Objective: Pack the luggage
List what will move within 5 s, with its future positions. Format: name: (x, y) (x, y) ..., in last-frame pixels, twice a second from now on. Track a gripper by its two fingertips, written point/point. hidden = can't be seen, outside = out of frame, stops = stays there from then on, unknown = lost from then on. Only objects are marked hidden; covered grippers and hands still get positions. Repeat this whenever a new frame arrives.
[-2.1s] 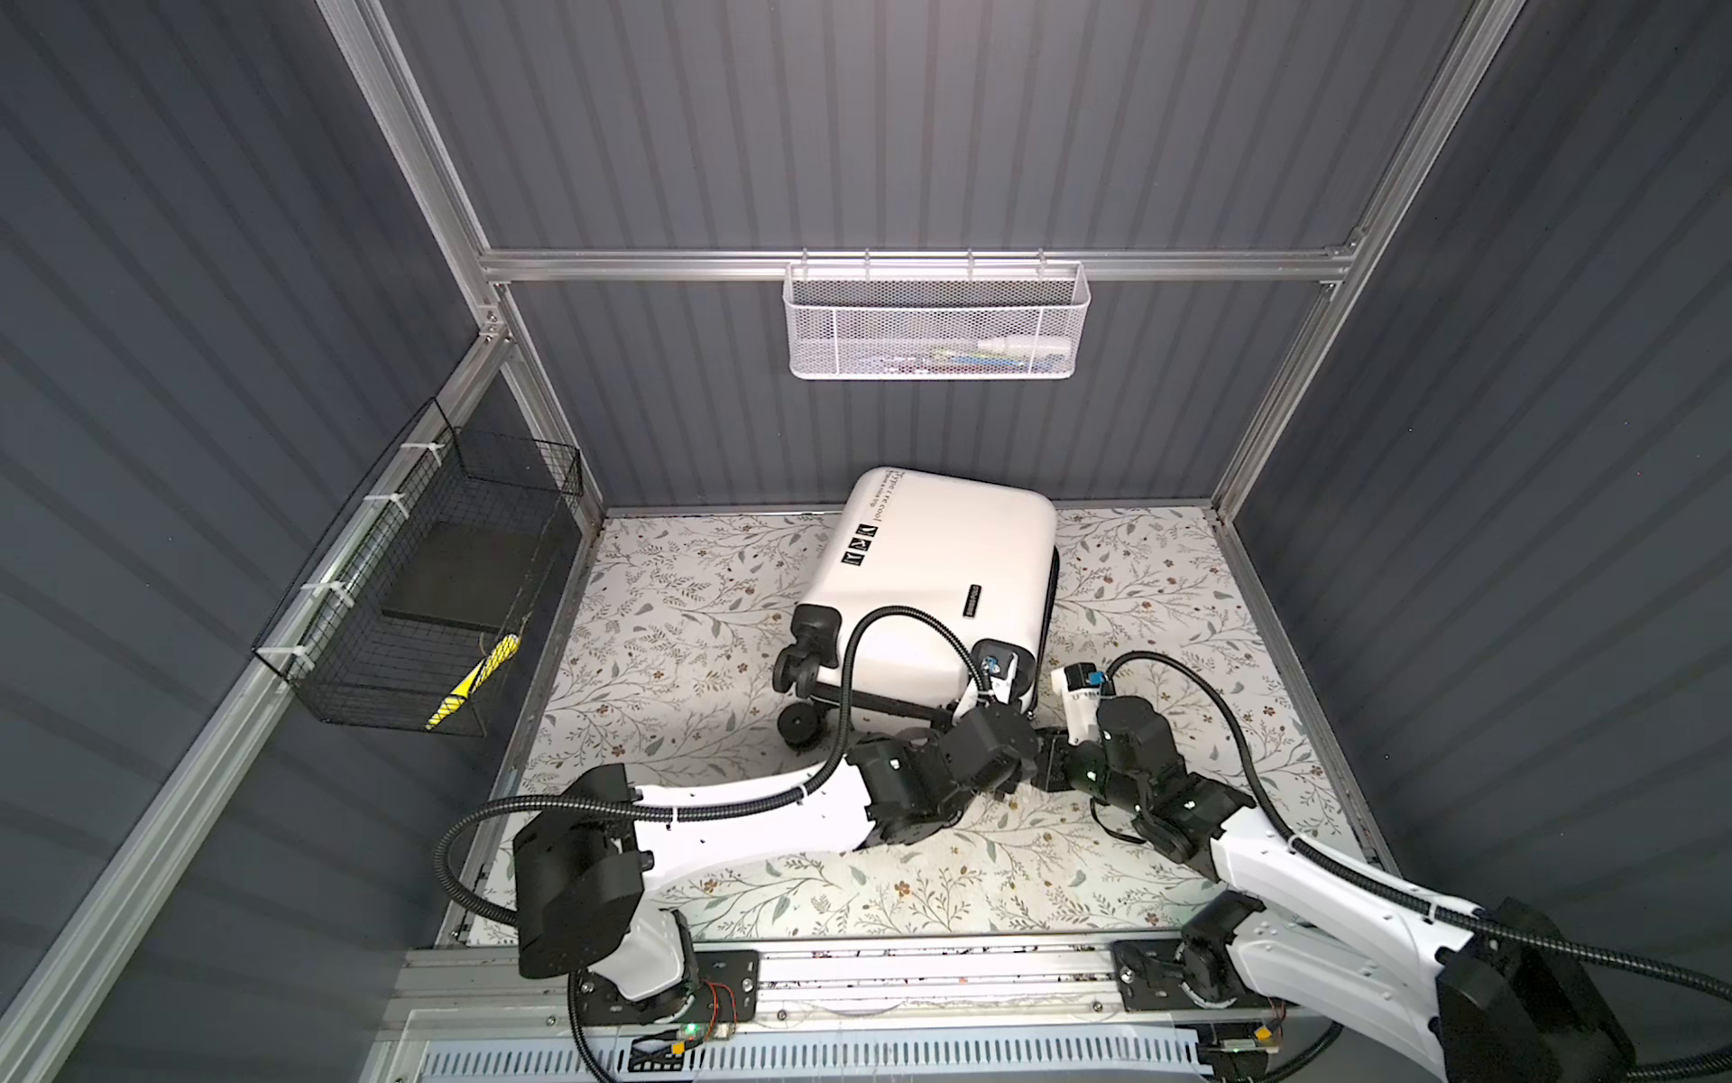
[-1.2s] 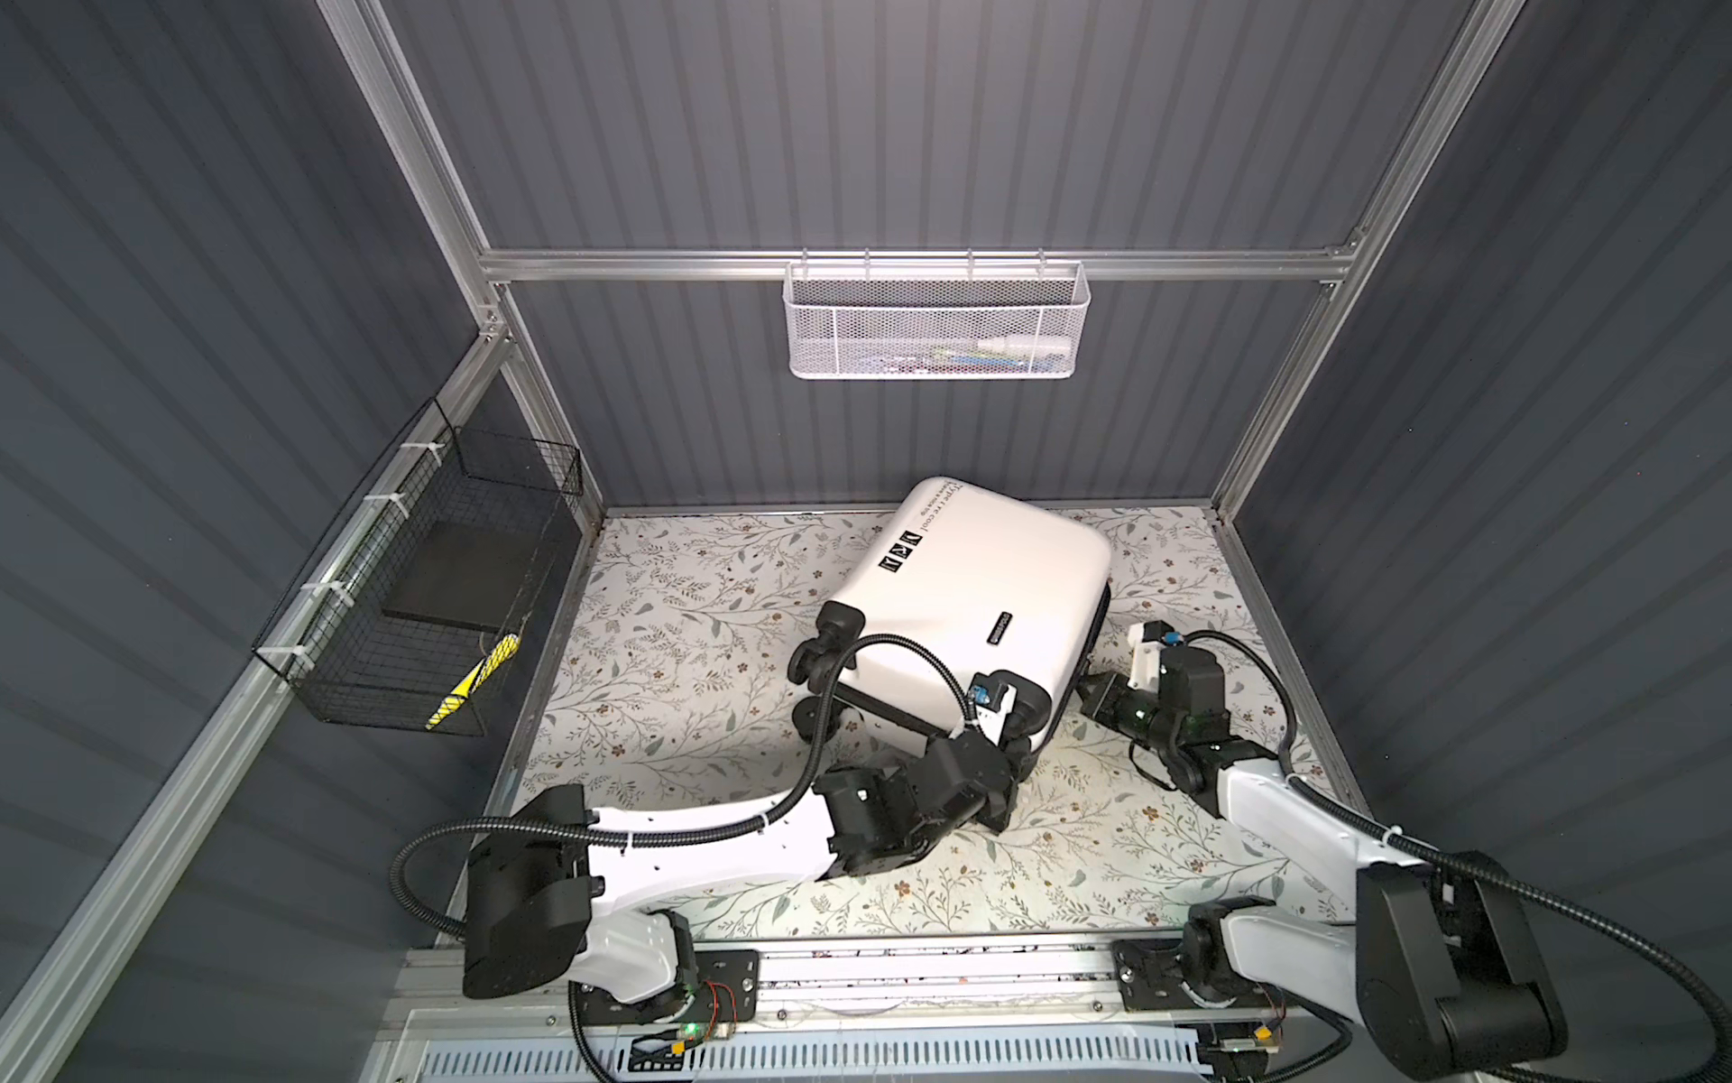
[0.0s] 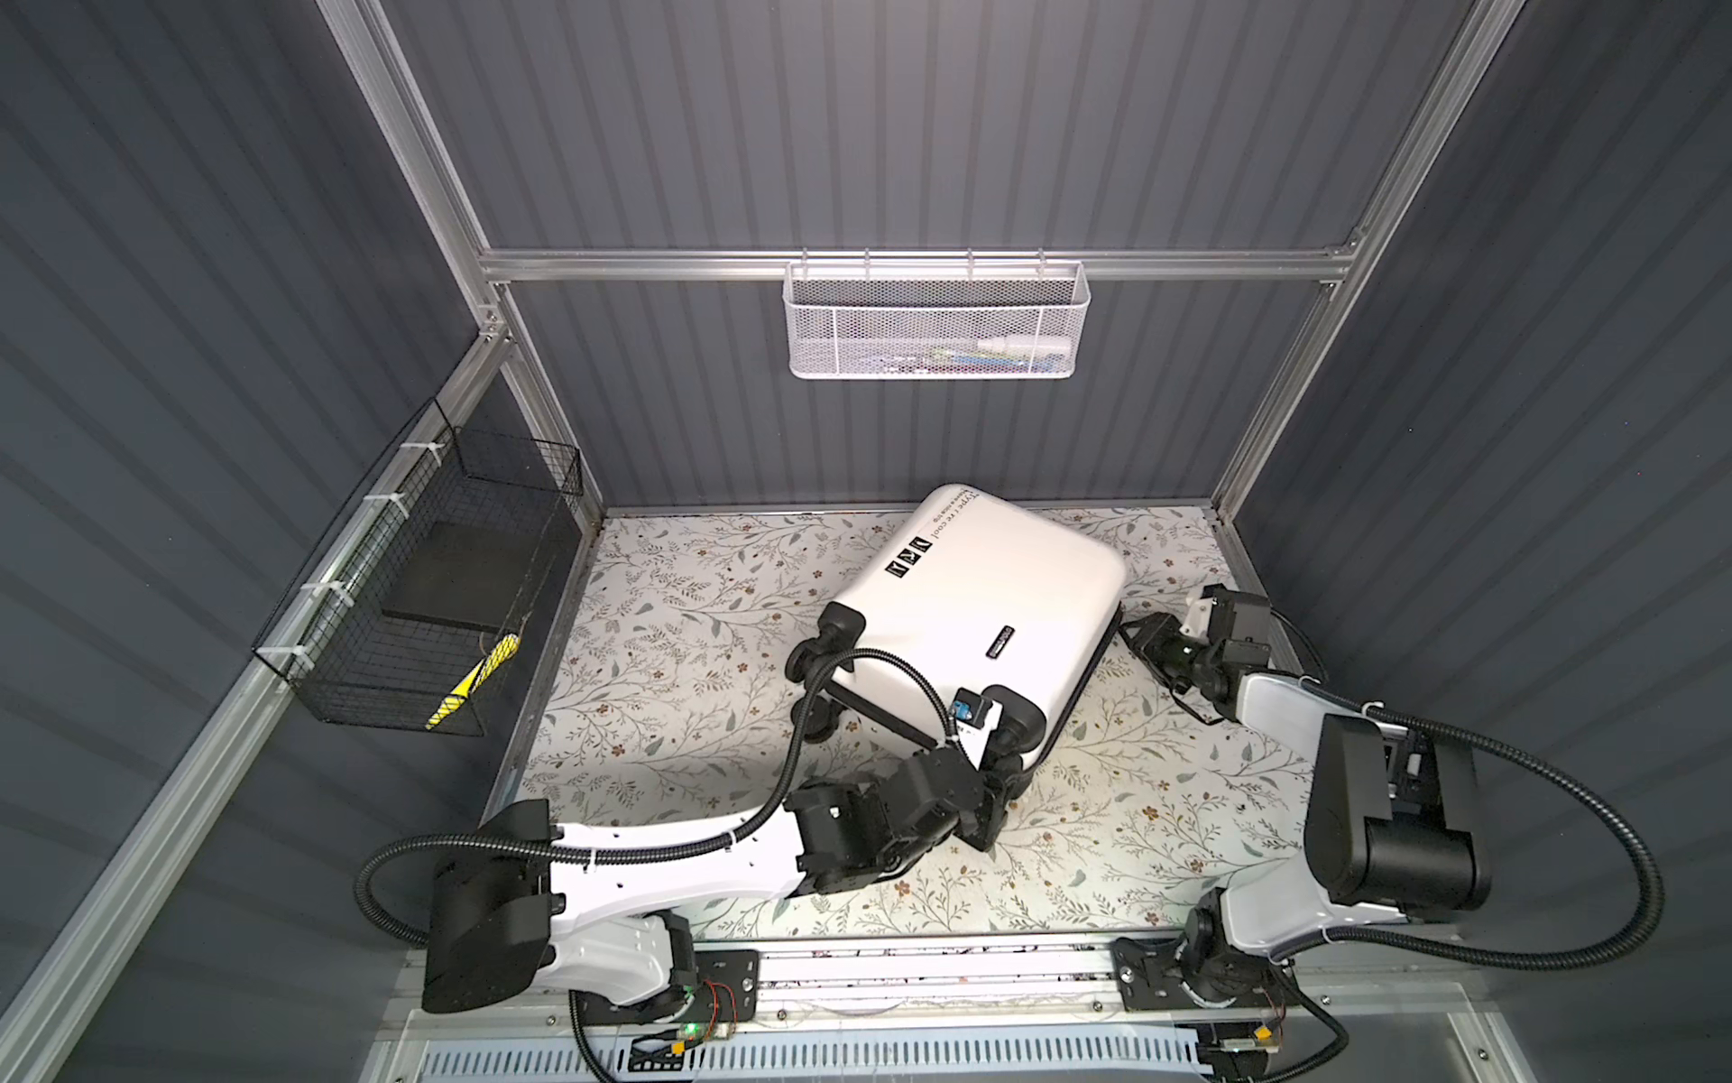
white hard-shell suitcase: (971, 636) (971, 636) (971, 636) (971, 636) (971, 636) (971, 636) (958, 636) (936, 642) stops
robot's left gripper: (987, 764)/(1016, 779) (945, 753)/(1000, 782) (882, 728)/(958, 757) (822, 702)/(898, 706) (806, 689)/(874, 678) (815, 664)/(879, 651) (800, 634)/(863, 618) (792, 596)/(856, 585) (809, 556)/(872, 549) (784, 599)/(849, 593) (783, 666)/(844, 654)
robot's right gripper: (1120, 628)/(1137, 647) (1125, 629)/(1156, 665) (1139, 597)/(1177, 639) (1148, 544)/(1189, 589) (1108, 505)/(1150, 545) (1066, 522)/(1105, 556) (1065, 556)/(1100, 581) (1044, 600)/(1082, 623) (1050, 641)/(1095, 667) (1120, 618)/(1154, 662) (1107, 673)/(1115, 686)

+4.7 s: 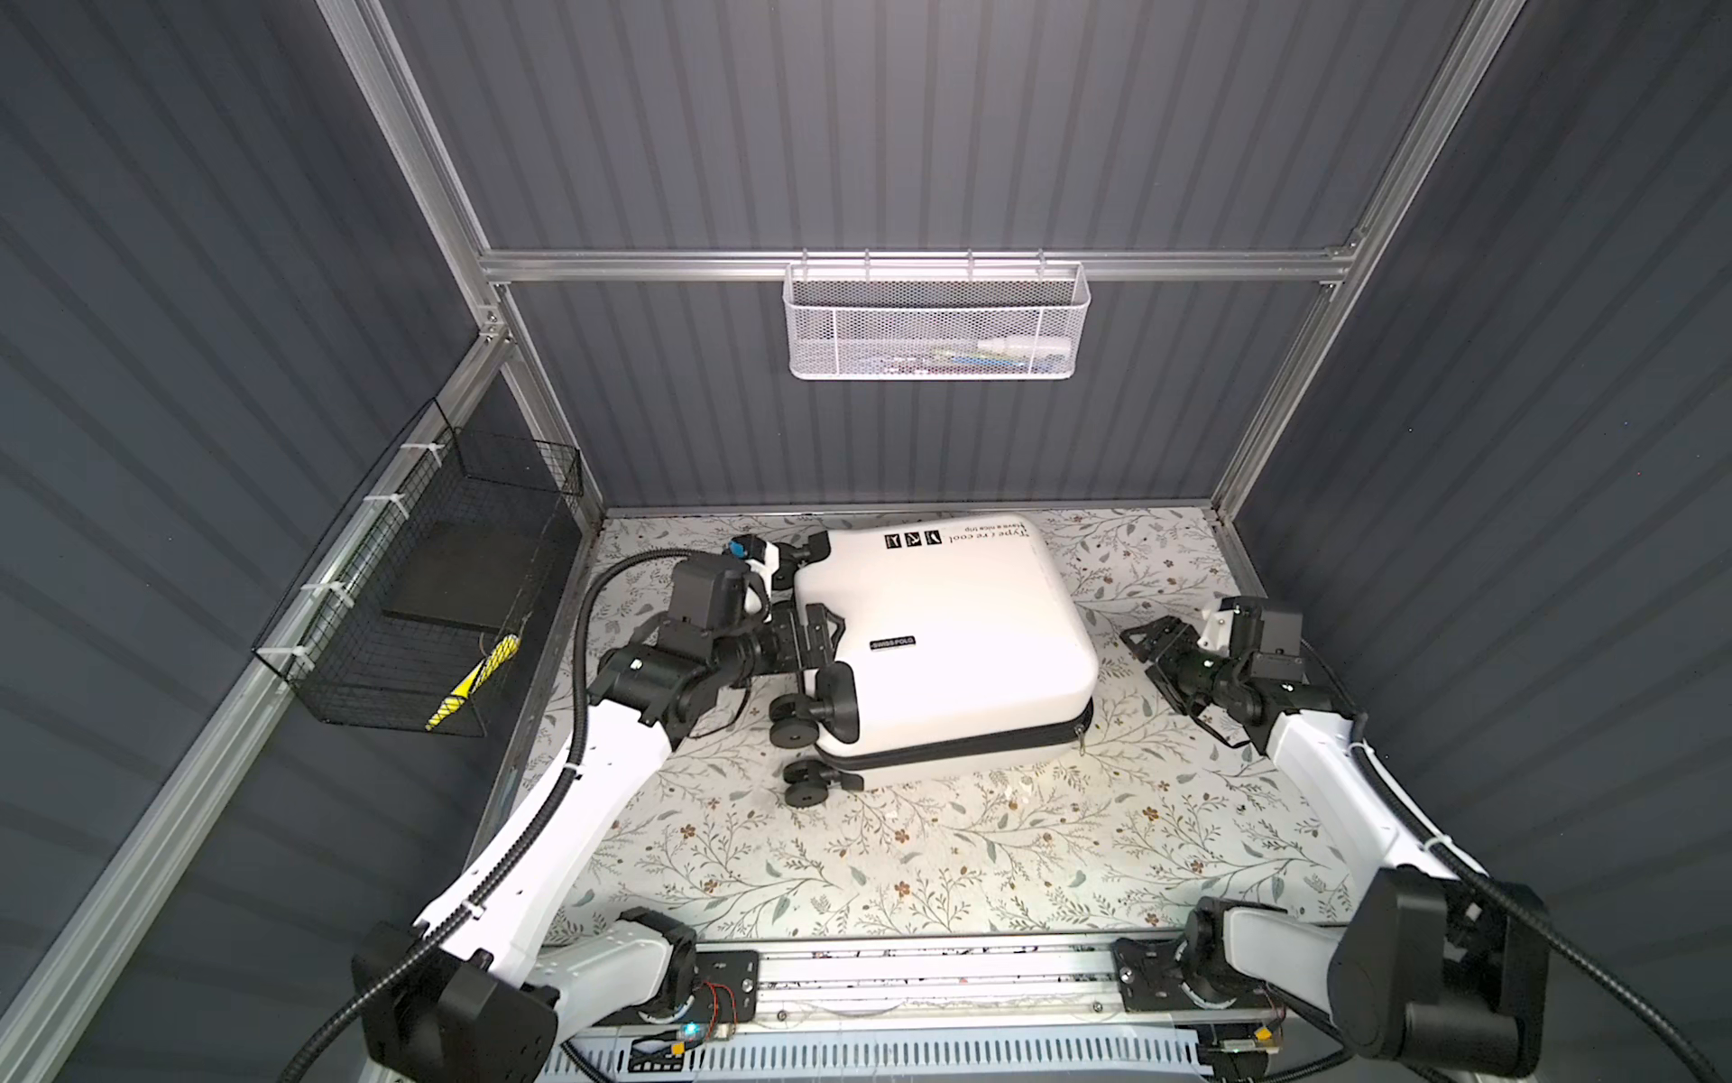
white hard-shell suitcase: (936, 644) (936, 644) (919, 634) (909, 628) (909, 628) (909, 628) (909, 628) (909, 628) (909, 628) (909, 628) (891, 636)
robot's left gripper: (776, 632)/(841, 624) (794, 662)/(851, 649) (794, 640)/(848, 620) (786, 600)/(843, 585) (783, 589)/(845, 578) (778, 539)/(846, 532) (768, 620)/(832, 605) (800, 693)/(856, 674) (809, 723)/(861, 703) (814, 714)/(865, 696) (784, 723)/(836, 700)
robot's right gripper: (1122, 635)/(1146, 668) (1094, 685)/(1101, 696) (1055, 697)/(1062, 707) (1019, 741)/(1028, 750) (1032, 740)/(1062, 768) (1089, 690)/(1129, 736) (1137, 601)/(1178, 651) (1109, 518)/(1139, 565) (1070, 483)/(1089, 526) (1006, 488)/(1023, 526) (1006, 545)/(1019, 576)

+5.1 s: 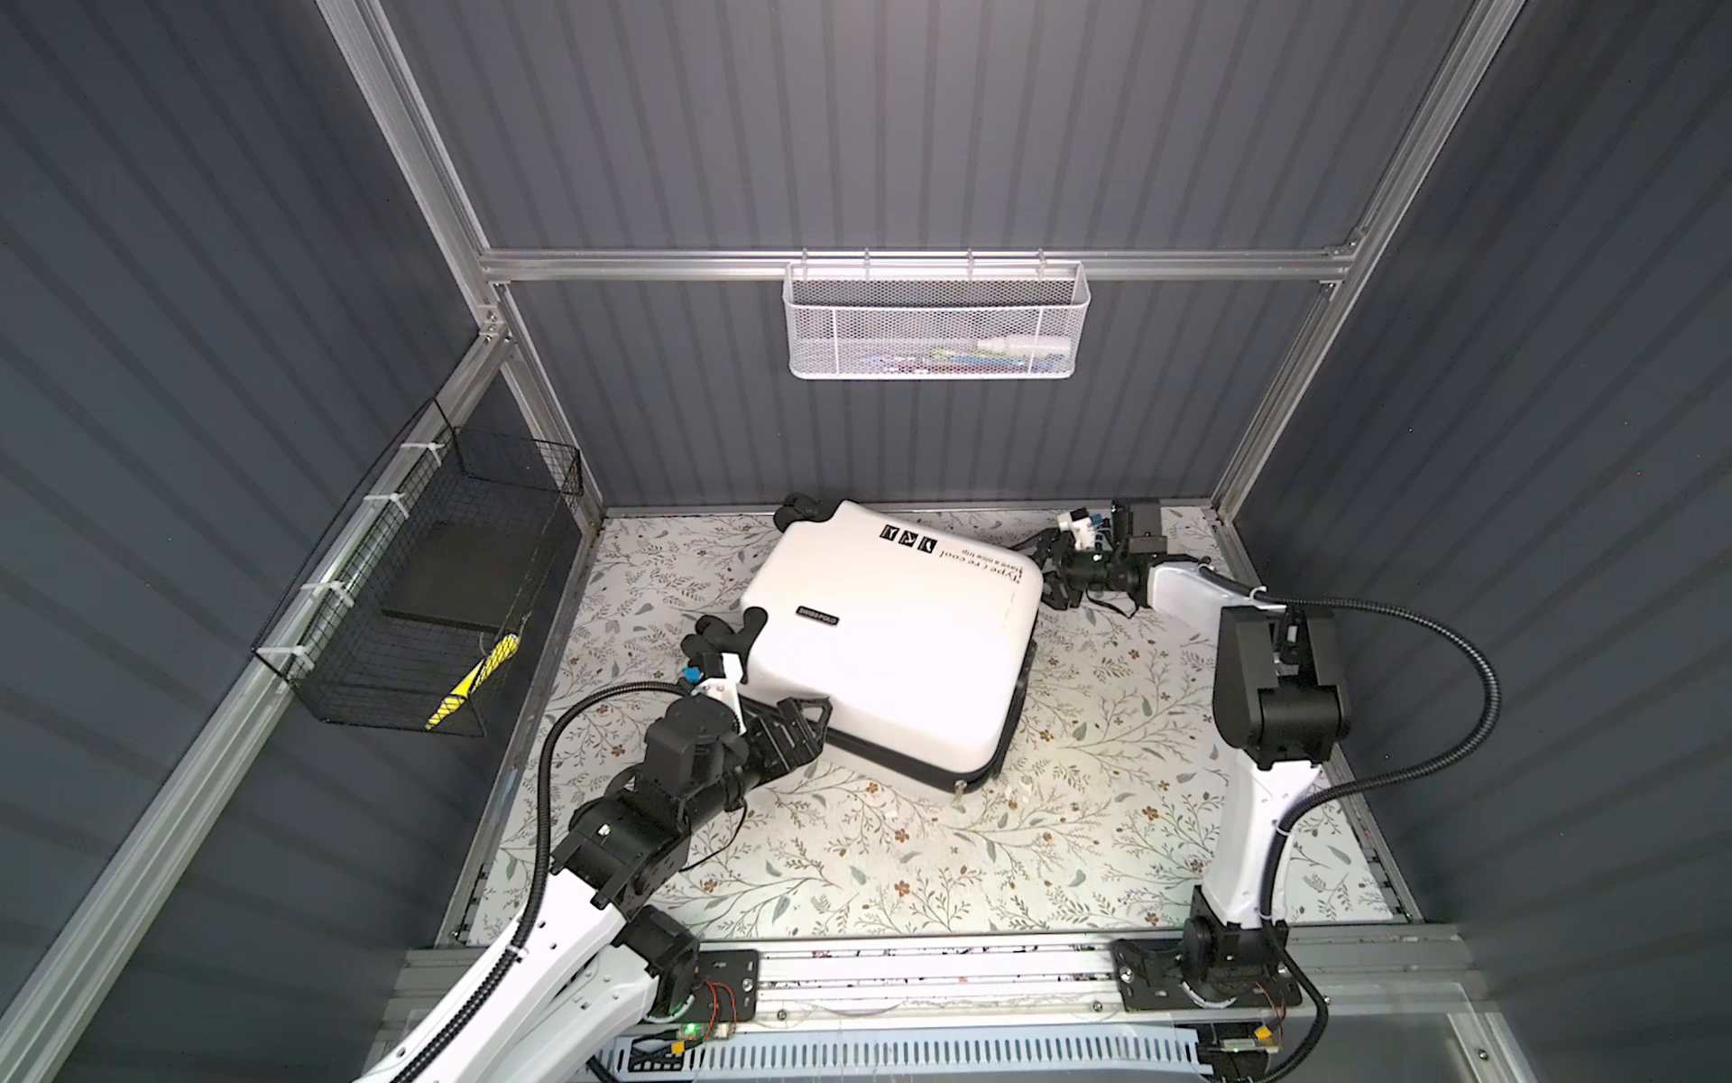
white hard-shell suitcase: (885, 639) (840, 658) (844, 644) (874, 625) (890, 620) (890, 620) (890, 620) (889, 620) (875, 620) stops
robot's left gripper: (774, 730)/(828, 706) (746, 723)/(809, 702) (756, 696)/(823, 680) (773, 660)/(838, 645) (761, 641)/(829, 631) (721, 618)/(777, 594) (741, 641)/(775, 607) (757, 635)/(780, 601) (754, 626)/(773, 594) (748, 625)/(775, 592) (693, 638)/(740, 601)
robot's right gripper: (1000, 555)/(1013, 584) (961, 628)/(975, 652) (981, 645)/(996, 666) (1005, 658)/(1020, 678) (1041, 670)/(1064, 693) (1042, 664)/(1072, 684) (1025, 673)/(1058, 691) (1020, 671)/(1055, 688) (989, 690)/(1028, 701) (1033, 677)/(1073, 691) (1037, 698)/(1087, 716)

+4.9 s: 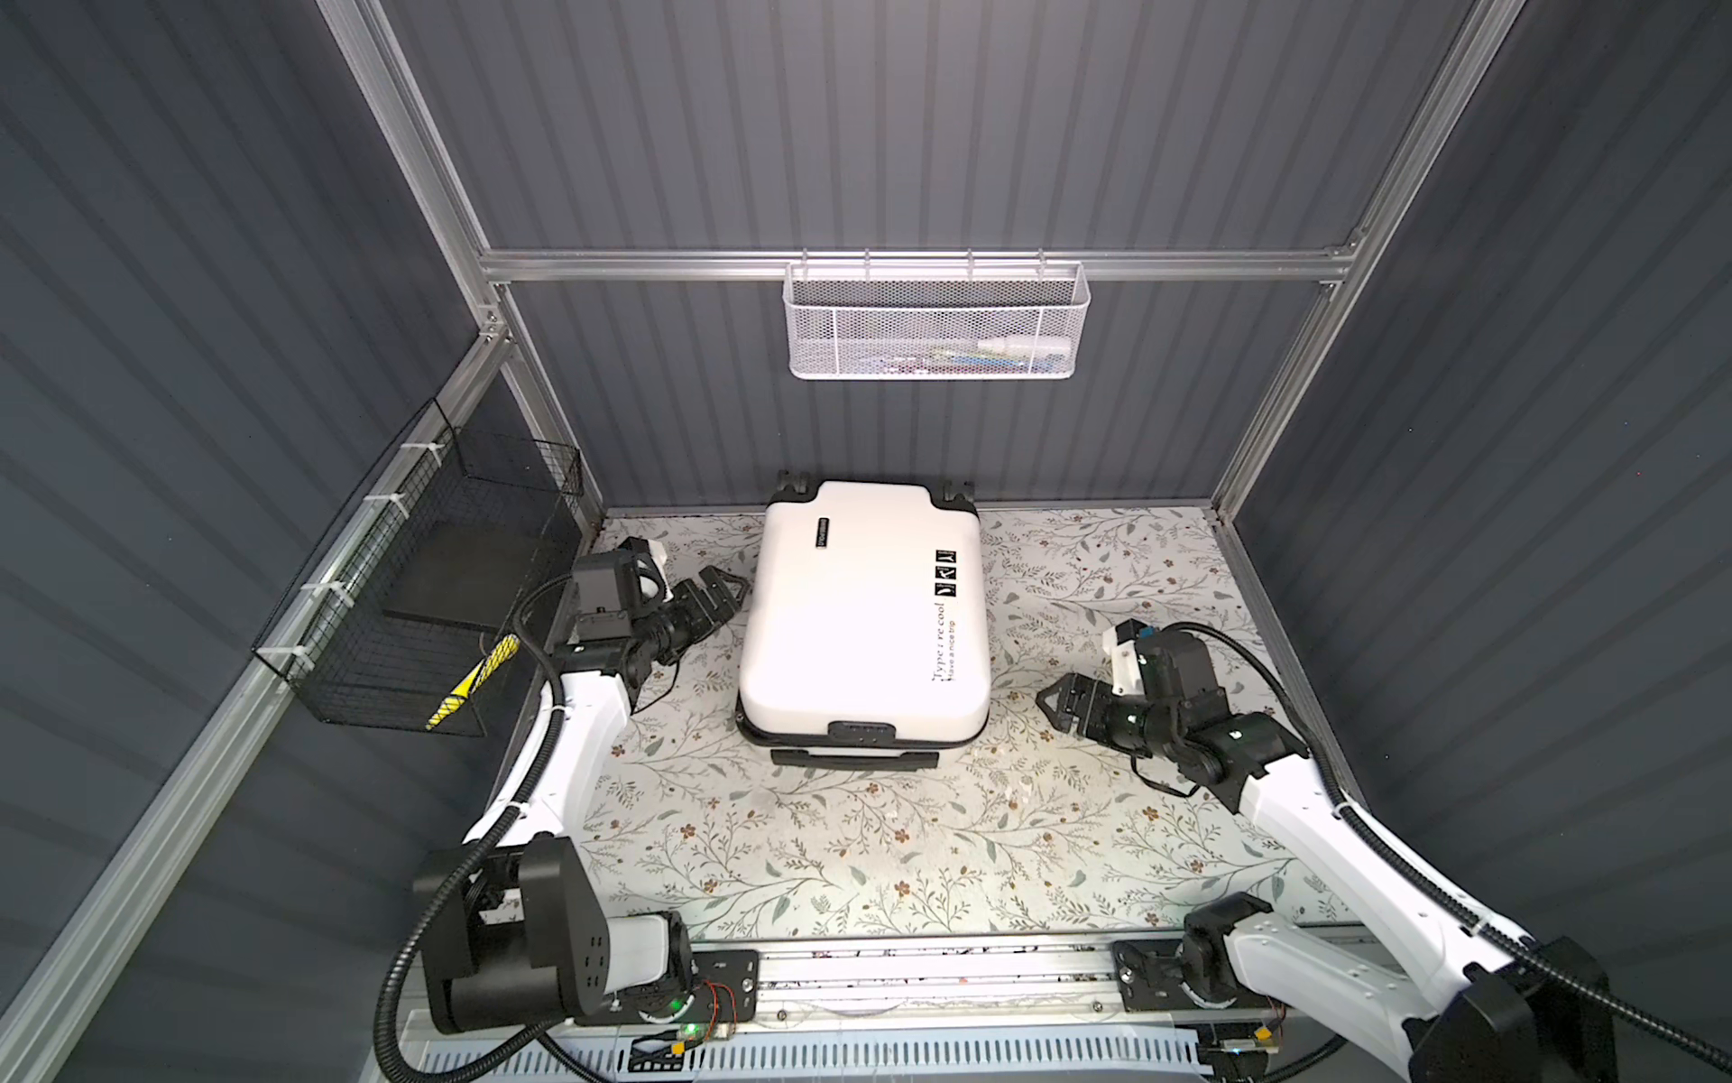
robot's left gripper: (702, 620)/(746, 585) (701, 671)/(713, 662) (732, 681)/(733, 681) (751, 679)/(751, 679) (777, 665)/(777, 664) (777, 664)/(778, 663) (771, 671)/(774, 667) (739, 665)/(753, 647) (741, 672)/(742, 671) (760, 676)/(760, 676) (778, 678)/(779, 677)
robot's right gripper: (1038, 698)/(1088, 716) (1028, 703)/(1074, 720) (1009, 688)/(1050, 705) (1002, 668)/(1041, 685) (1012, 661)/(1051, 680) (1002, 683)/(1043, 699) (1016, 674)/(1056, 691) (1040, 690)/(1079, 709) (1030, 693)/(1068, 712) (1020, 676)/(1057, 696) (1012, 675)/(1049, 695)

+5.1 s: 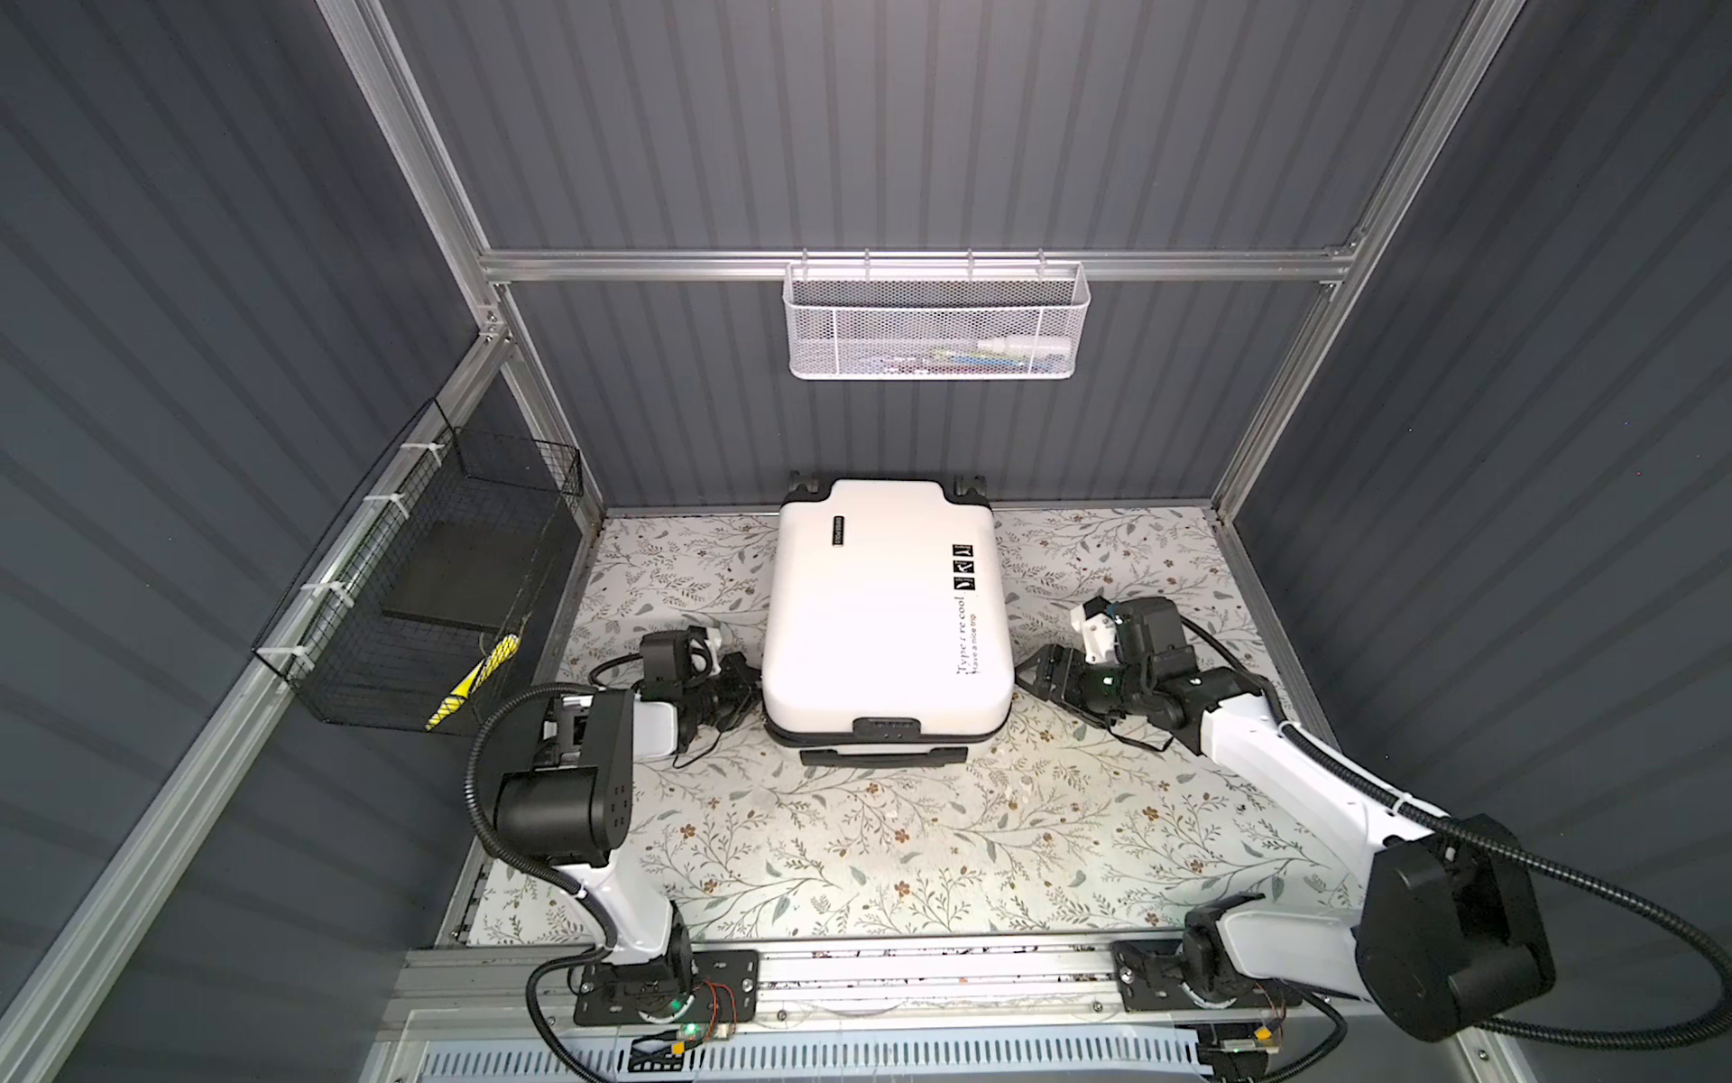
robot's left gripper: (779, 677)/(779, 677) (779, 674)/(779, 673) (779, 676)/(780, 675) (764, 661)/(767, 656) (734, 637)/(745, 620) (721, 622)/(741, 595) (705, 579)/(729, 548) (734, 613)/(764, 583) (750, 673)/(779, 642) stops
robot's right gripper: (1009, 675)/(1047, 695) (999, 681)/(1041, 699) (999, 682)/(1046, 701) (992, 684)/(1038, 701) (989, 683)/(1035, 700) (1001, 678)/(1053, 693) (1042, 672)/(1099, 689) (1020, 717)/(1061, 723) (1000, 738)/(1029, 737) (992, 741)/(1016, 736) (983, 728)/(1002, 722)

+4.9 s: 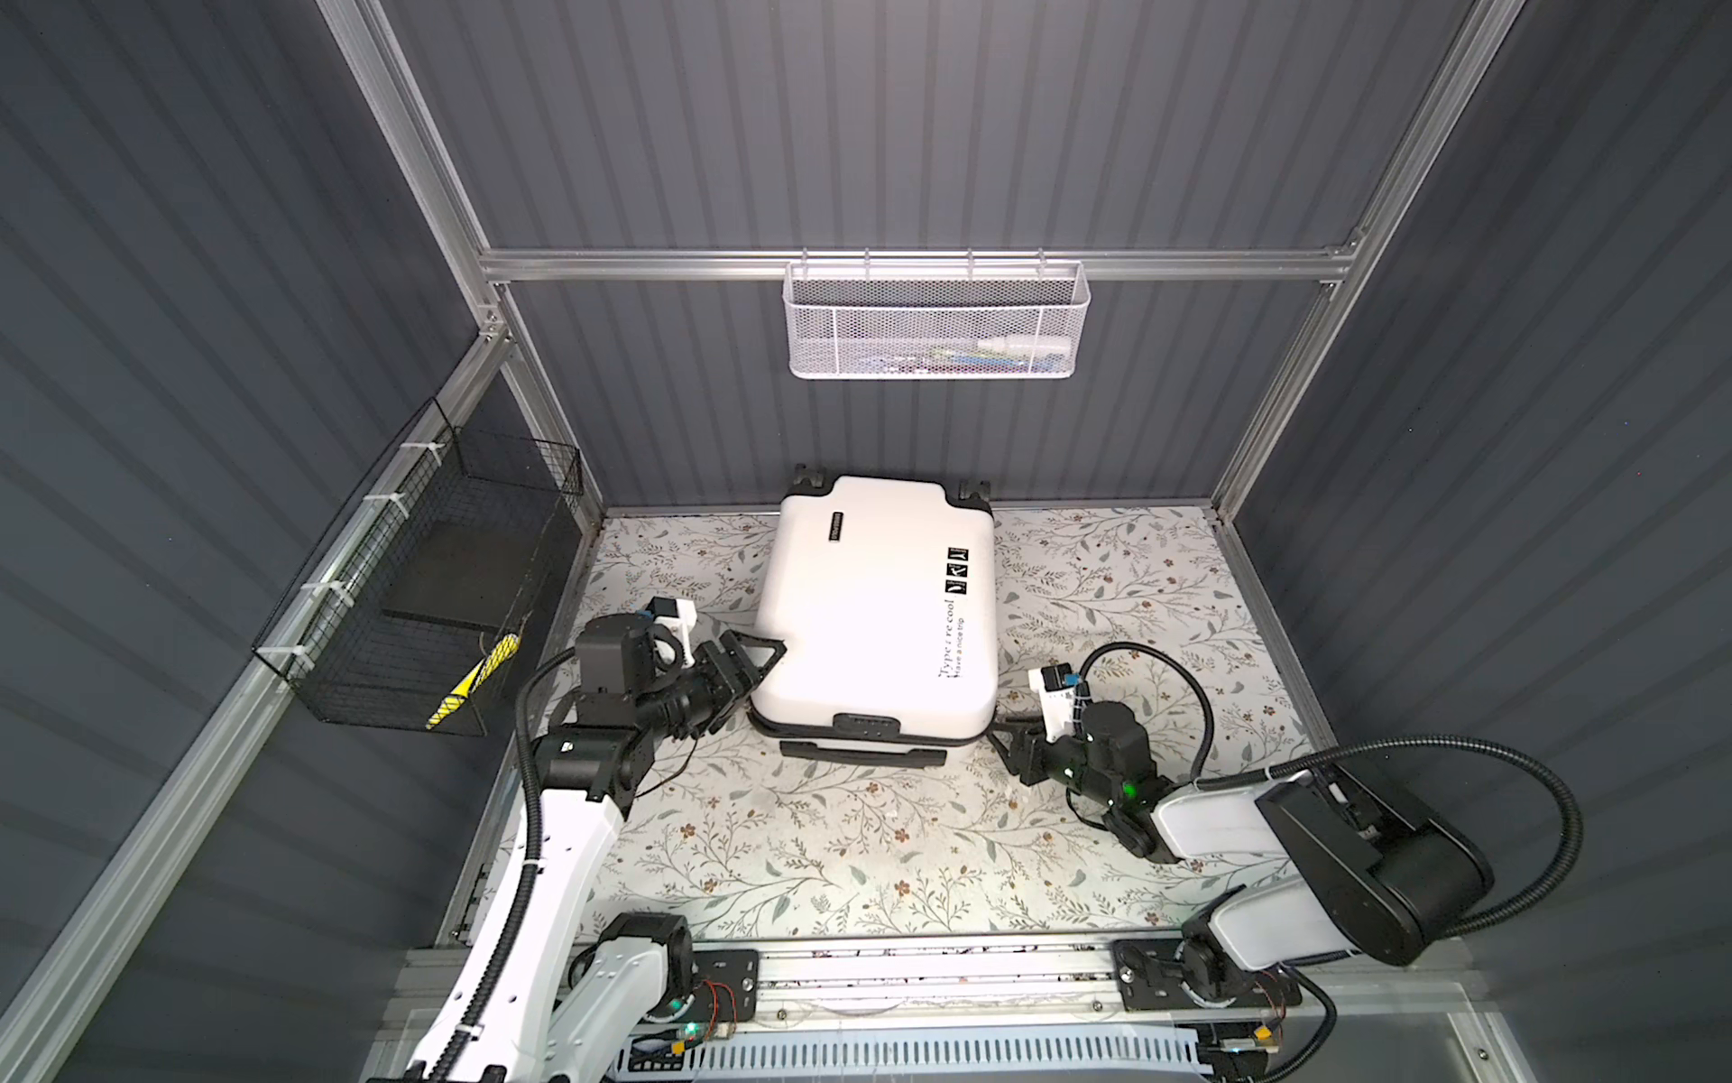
robot's left gripper: (753, 681)/(781, 648) (753, 683)/(782, 649) (753, 683)/(782, 650) (754, 683)/(782, 650) (753, 683)/(782, 650) (749, 697)/(781, 664) (748, 714)/(781, 682) (751, 717)/(783, 684) (729, 693)/(769, 667) (737, 678)/(778, 660) (737, 674)/(777, 656)
robot's right gripper: (984, 729)/(1004, 723) (984, 720)/(999, 714) (983, 724)/(992, 720) (986, 721)/(987, 720) (990, 732)/(992, 731) (987, 741)/(989, 740) (984, 752)/(986, 751) (974, 778)/(976, 777) (973, 778)/(975, 777) (968, 781)/(970, 780) (946, 793)/(948, 792)

